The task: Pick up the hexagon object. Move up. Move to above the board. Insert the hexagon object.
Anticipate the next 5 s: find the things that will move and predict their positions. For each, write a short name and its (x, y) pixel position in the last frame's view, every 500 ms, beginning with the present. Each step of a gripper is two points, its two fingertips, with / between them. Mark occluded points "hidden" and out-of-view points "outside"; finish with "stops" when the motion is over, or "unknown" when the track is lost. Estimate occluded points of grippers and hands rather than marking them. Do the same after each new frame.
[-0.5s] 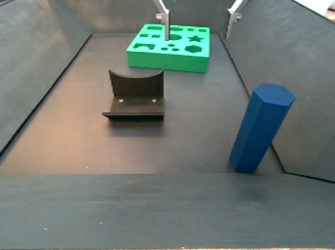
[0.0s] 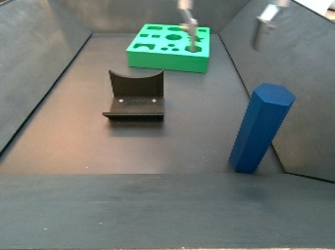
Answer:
blue hexagonal prism: (261, 128) (259, 128) (257, 128) (255, 128) (254, 122) (253, 117) (265, 113) (296, 113) (323, 99) (290, 47) (248, 7)
robot gripper: (193, 51)/(255, 50) (209, 79)/(262, 76) (224, 107)/(268, 102) (239, 135)/(275, 129) (238, 128)/(274, 123) (237, 122)/(273, 116) (254, 114)/(287, 108) (296, 102)/(321, 98) (330, 71)/(333, 73) (284, 21)/(309, 22) outside

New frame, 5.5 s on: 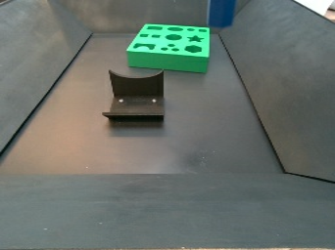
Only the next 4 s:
blue hexagonal prism: (224, 0) (207, 0) hidden hidden (195, 0) (193, 0) (193, 18) (194, 22) (196, 22)

